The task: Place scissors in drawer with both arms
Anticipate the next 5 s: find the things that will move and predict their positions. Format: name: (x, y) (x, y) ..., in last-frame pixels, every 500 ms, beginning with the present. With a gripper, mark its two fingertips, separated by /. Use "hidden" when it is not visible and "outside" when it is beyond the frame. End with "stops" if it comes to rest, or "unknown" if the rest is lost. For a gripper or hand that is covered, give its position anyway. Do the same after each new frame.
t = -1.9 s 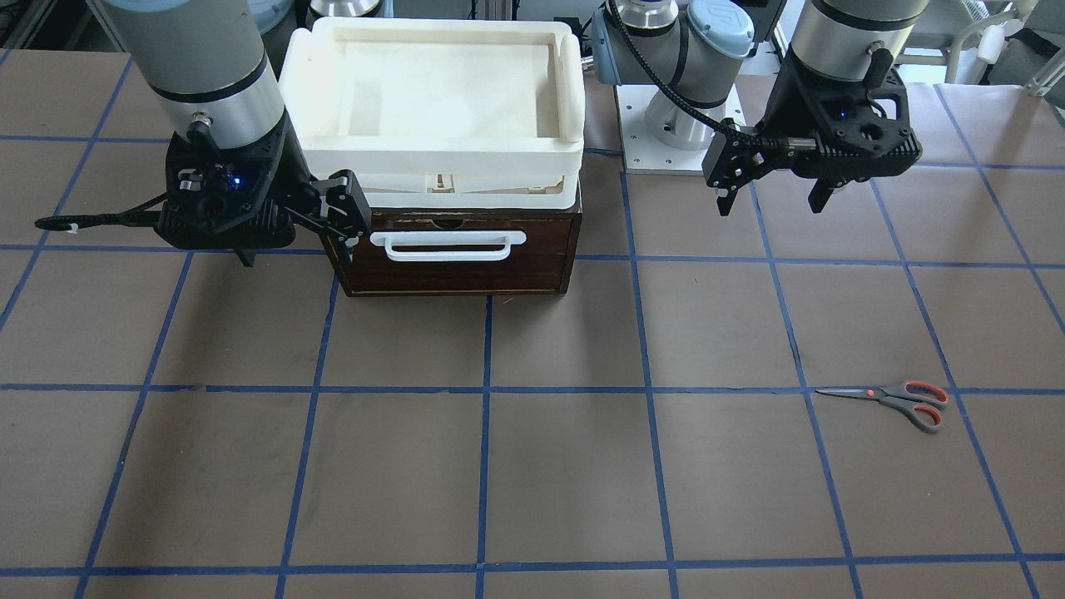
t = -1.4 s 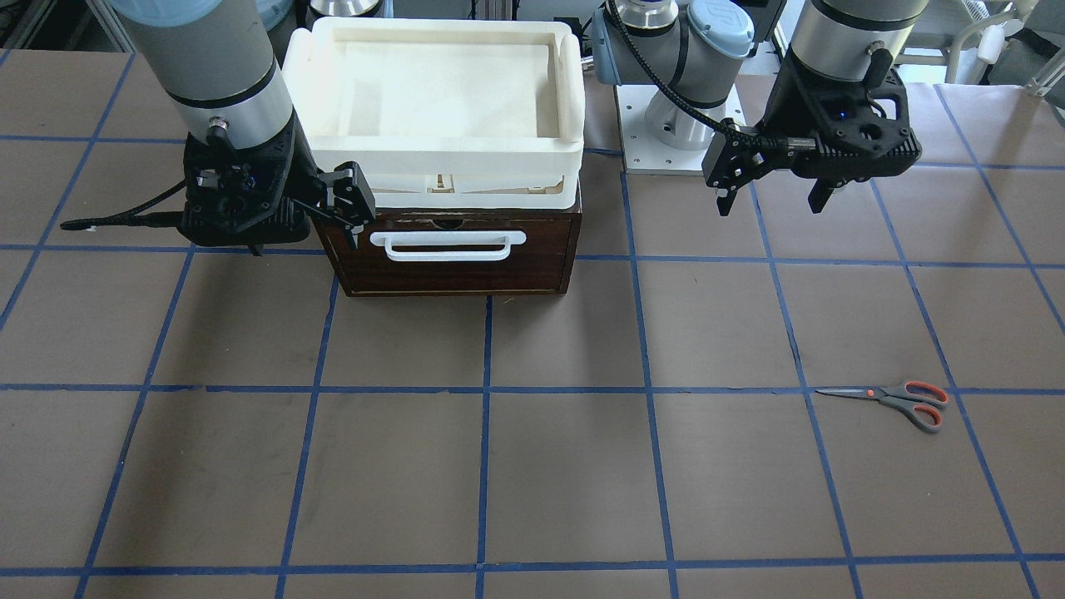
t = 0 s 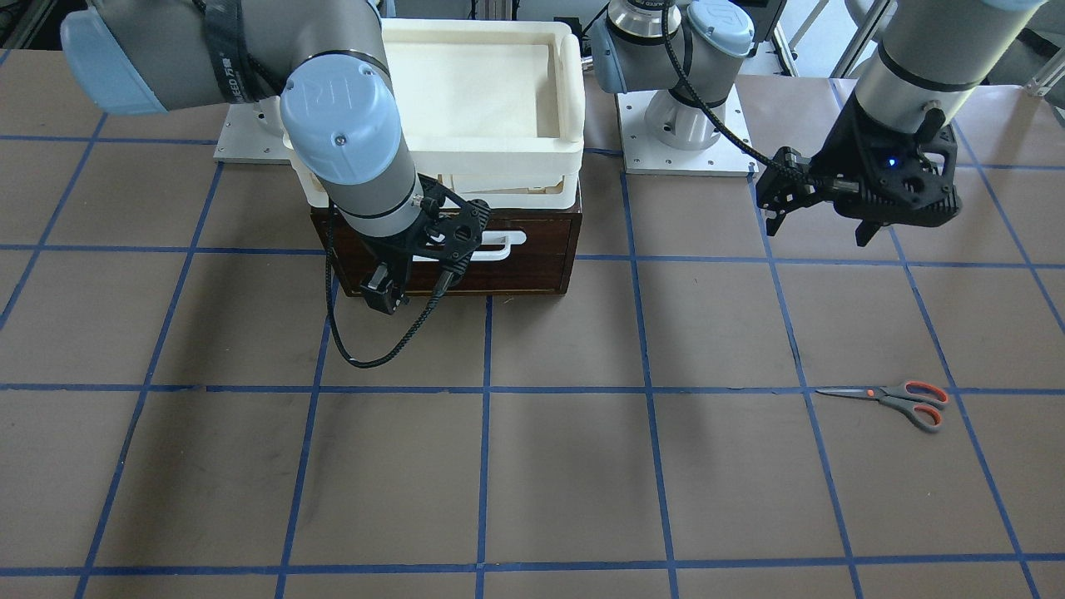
robot's left gripper: (852, 241)/(771, 232) (869, 270)/(799, 244) (891, 293)/(840, 247) (911, 319)/(880, 264) (929, 366)/(914, 309) (919, 411)/(909, 355) (911, 415)/(899, 362) (903, 415)/(889, 366) stops
robot's right gripper: (432, 236)/(402, 297) (433, 254)/(414, 318) (435, 256)/(430, 319) (435, 252)/(436, 315) (440, 252)/(442, 314) (440, 243)/(441, 305) (441, 244)/(442, 306) (444, 251)/(445, 312) (447, 264)/(449, 325) (449, 268)/(451, 329) (449, 276)/(452, 338)

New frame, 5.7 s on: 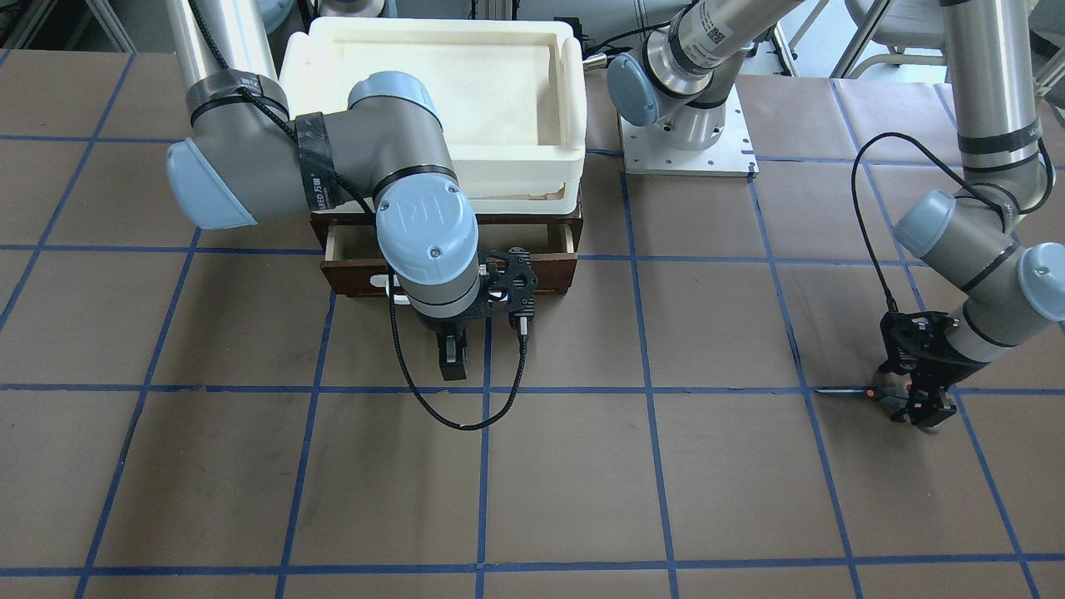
orange and grey scissors: (897, 399) (897, 399) (897, 399) (902, 391) (913, 375) (882, 359) (823, 344) (766, 329) (739, 306) (737, 301) (736, 296)
wooden drawer with white handle: (449, 245) (449, 248) (448, 251) (448, 256) (449, 261) (449, 266) (449, 271) (449, 277) (449, 284) (449, 289) (449, 294)
robot's left gripper: (893, 419)/(881, 372) (890, 416)/(880, 379) (889, 410)/(884, 388) (900, 403)/(894, 383) (910, 386)/(903, 364) (884, 368)/(872, 344) (822, 353)/(808, 327) (752, 341)/(739, 315) (731, 320)/(719, 295) (733, 312)/(722, 286) (728, 307)/(717, 282)
robot's right gripper: (454, 297)/(456, 360) (452, 303)/(454, 367) (447, 306)/(451, 371) (449, 318)/(454, 382) (452, 324)/(457, 389) (454, 332)/(459, 398) (448, 340)/(452, 407) (450, 346)/(454, 414) (450, 354)/(455, 422) (451, 362)/(455, 431) (449, 370)/(453, 439)

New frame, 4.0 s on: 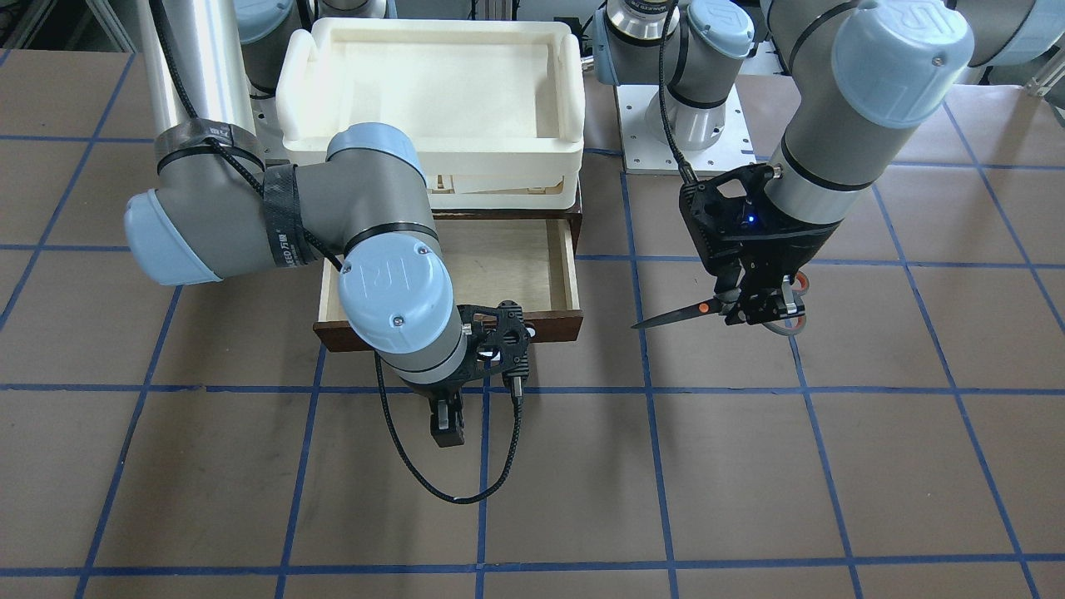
orange and grey scissors: (739, 306) (737, 301) (736, 295) (706, 287) (647, 275) (589, 263) (532, 265) (500, 271) (480, 277) (468, 282) (465, 286)
robot's left gripper: (731, 320)/(719, 295) (733, 312)/(722, 286) (728, 307)/(717, 282) (714, 307)/(703, 282) (648, 293)/(639, 269) (587, 276)/(580, 252) (526, 277)/(522, 252) (488, 286)/(485, 262) (472, 287)/(470, 263) (465, 293)/(463, 269) (461, 295)/(460, 272)
robot's right gripper: (450, 354)/(455, 422) (451, 362)/(455, 431) (449, 370)/(453, 439) (449, 373)/(453, 442) (438, 367)/(436, 441) (337, 317)/(312, 398) (209, 217)/(156, 297) (159, 191)/(80, 258) (176, 205)/(82, 248) (215, 222)/(118, 253) (218, 221)/(120, 252)

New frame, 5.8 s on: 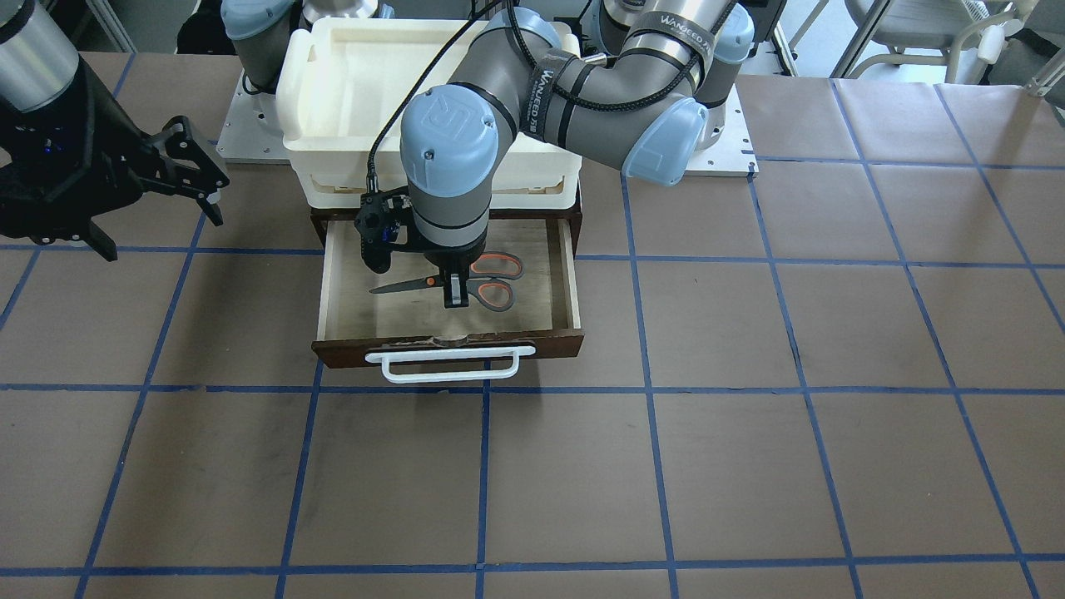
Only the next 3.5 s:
robot's left gripper: (454, 293)/(453, 269) (455, 306)/(451, 252) (453, 303)/(449, 243) (463, 293)/(451, 231) (566, 295)/(518, 244) (738, 285)/(654, 252) (787, 246)/(693, 236) (783, 248)/(695, 245)
robot's right gripper: (217, 221)/(119, 252) (218, 221)/(120, 252) (219, 221)/(121, 252) (219, 221)/(122, 252) (222, 221)/(124, 251) (261, 226)/(165, 249) (282, 228)/(185, 248) (278, 230)/(180, 249)

